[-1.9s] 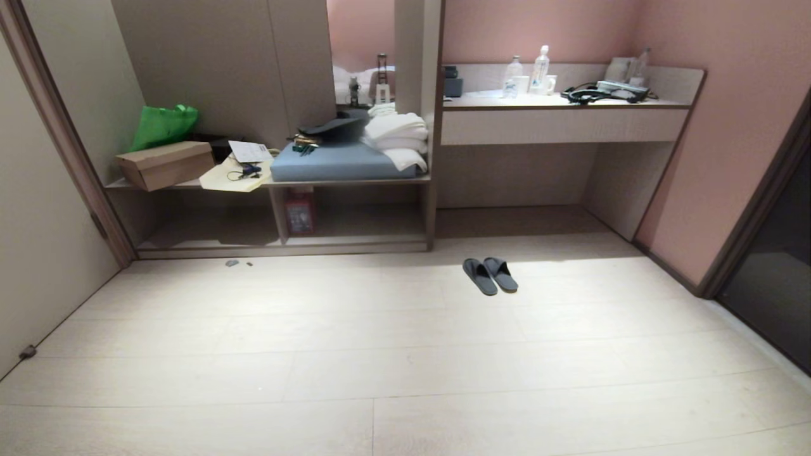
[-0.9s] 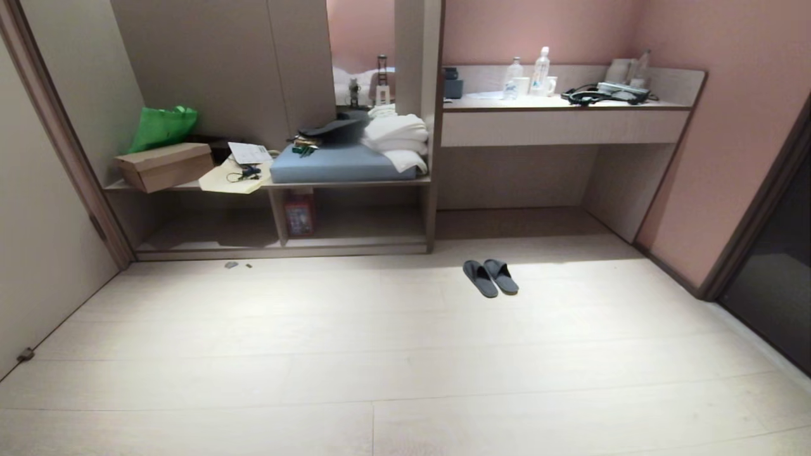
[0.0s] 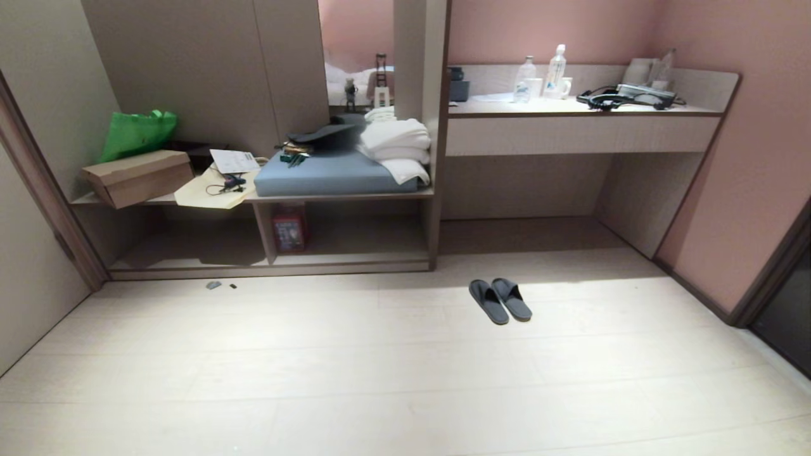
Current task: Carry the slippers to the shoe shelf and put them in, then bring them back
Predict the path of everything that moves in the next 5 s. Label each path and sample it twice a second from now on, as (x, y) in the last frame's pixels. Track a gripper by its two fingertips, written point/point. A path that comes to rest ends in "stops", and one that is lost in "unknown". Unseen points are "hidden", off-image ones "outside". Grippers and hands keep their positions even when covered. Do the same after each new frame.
dark slipper: (488, 301) (494, 317) (501, 337) (509, 358) (519, 383) (530, 411) (539, 437) (543, 443) (544, 428) (547, 412) (550, 396)
dark slipper: (511, 299) (519, 315) (527, 333) (537, 355) (549, 379) (562, 406) (575, 432) (581, 438) (583, 422) (586, 405) (590, 389)

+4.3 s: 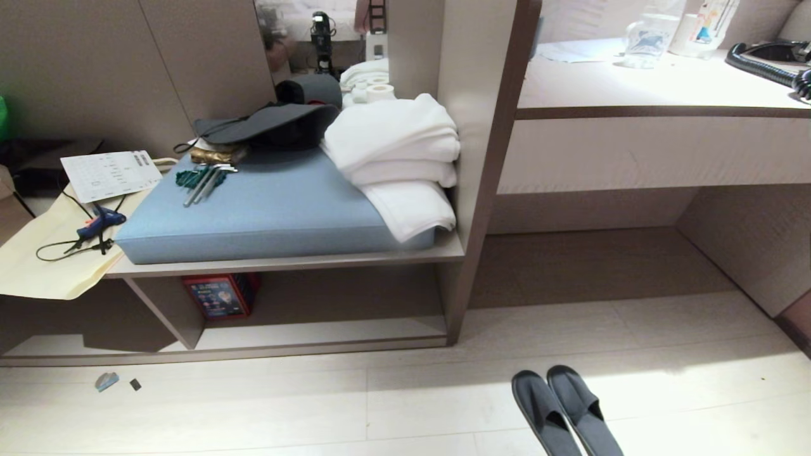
dark slipper: (545, 419) (549, 403) (552, 388) (556, 372) (561, 355) (567, 340) (577, 325) (586, 311) (601, 297) (617, 283) (635, 272)
dark slipper: (584, 413) (588, 397) (592, 380) (597, 364) (603, 348) (612, 333) (623, 319) (636, 304) (656, 289) (677, 275) (701, 263)

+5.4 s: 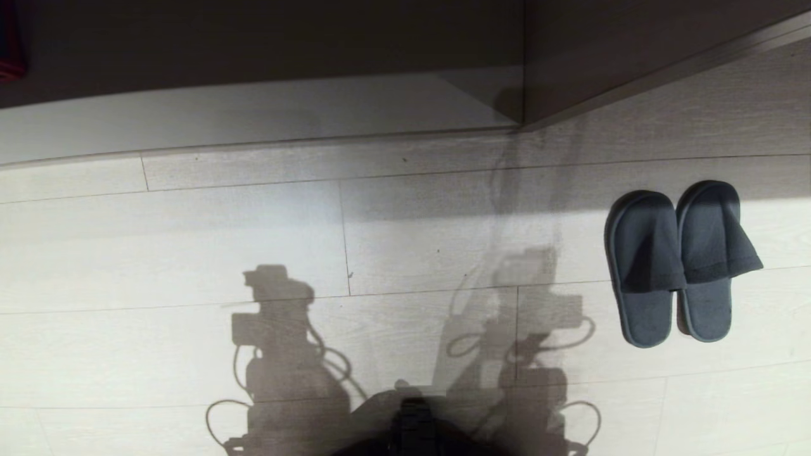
robot's right gripper: outside (772, 342)/(774, 342) (727, 323)/(731, 322) (691, 321)/(730, 307) (677, 303)/(731, 279) (707, 328)/(774, 307) (693, 323)/(759, 311) (679, 317)/(741, 308) (667, 285)/(727, 277) (659, 276)/(718, 267) (661, 271)/(720, 262)

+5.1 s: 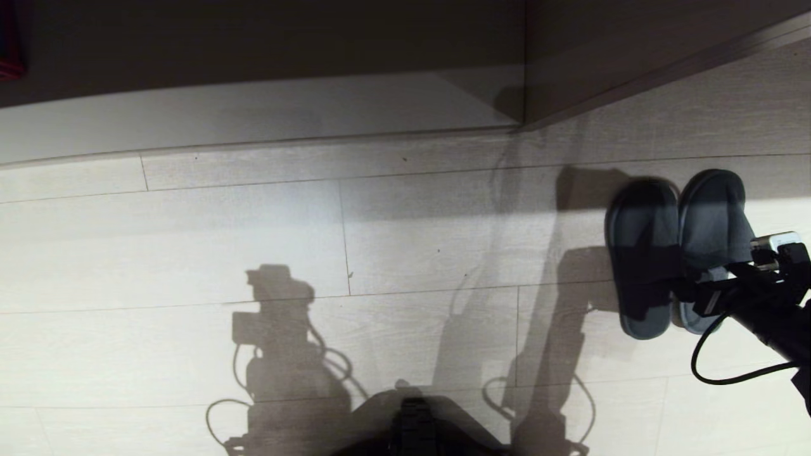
dark slipper: (642, 257) (642, 244) (633, 229) (627, 223) (627, 223) (650, 211) (699, 200) (786, 264) hidden hidden (792, 433)
dark slipper: (708, 250) (706, 238) (697, 225) (691, 219) (701, 218) (714, 200) (768, 190) hidden hidden hidden hidden
robot's right gripper: (660, 268)/(719, 259) (648, 246)/(704, 238) (637, 224)/(693, 213) (640, 220)/(682, 211) (654, 220)/(658, 219) (673, 203)/(675, 203) (732, 187)/(734, 187) outside outside outside outside

